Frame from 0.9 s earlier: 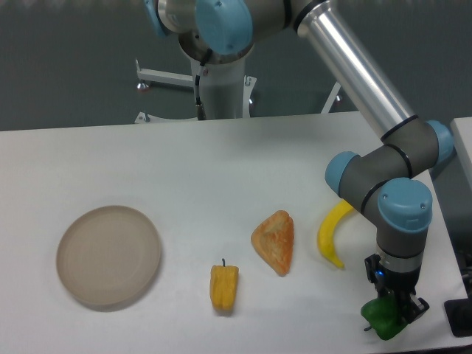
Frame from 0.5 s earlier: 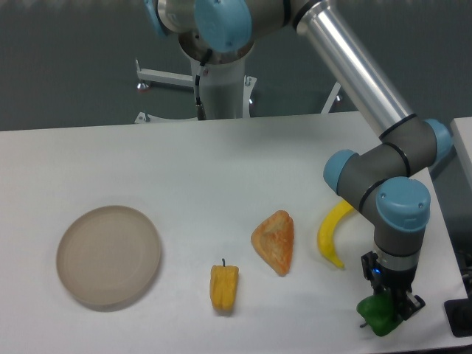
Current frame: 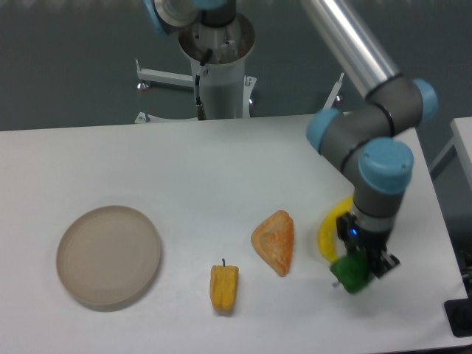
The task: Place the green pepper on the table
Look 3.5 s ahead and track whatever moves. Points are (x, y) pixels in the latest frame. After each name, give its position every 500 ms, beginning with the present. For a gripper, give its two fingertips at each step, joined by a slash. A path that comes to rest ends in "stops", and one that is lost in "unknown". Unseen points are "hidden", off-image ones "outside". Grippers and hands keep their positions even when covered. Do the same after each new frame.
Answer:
green pepper: (353, 271) (311, 203) (308, 193) (305, 183) (303, 175) stops
gripper: (366, 273)/(355, 262) (322, 201)/(313, 191) (306, 171)/(300, 162) (312, 176)/(307, 167) (311, 177)/(305, 167) (314, 182)/(303, 163) (334, 187)/(314, 158) (360, 197)/(333, 169)

